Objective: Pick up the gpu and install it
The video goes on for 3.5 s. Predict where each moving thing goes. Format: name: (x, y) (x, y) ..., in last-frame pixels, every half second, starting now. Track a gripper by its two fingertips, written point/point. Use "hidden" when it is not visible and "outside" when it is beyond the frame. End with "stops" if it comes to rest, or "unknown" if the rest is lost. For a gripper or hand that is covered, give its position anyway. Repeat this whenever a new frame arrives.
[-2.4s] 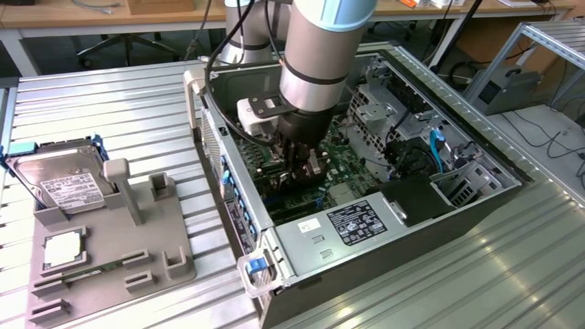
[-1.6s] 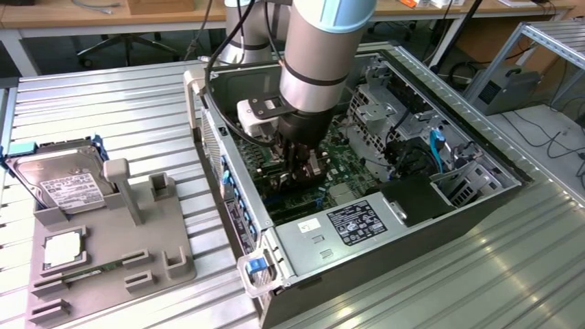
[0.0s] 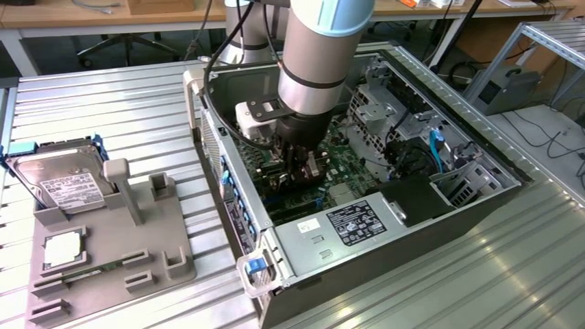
robot gripper: (297, 186)/(295, 181) (297, 186)/(295, 181) (297, 186)/(295, 180) (298, 187)/(294, 179) (299, 189)/(293, 177) (300, 190)/(292, 175) (301, 186)/(294, 171) (303, 178)/(296, 164)

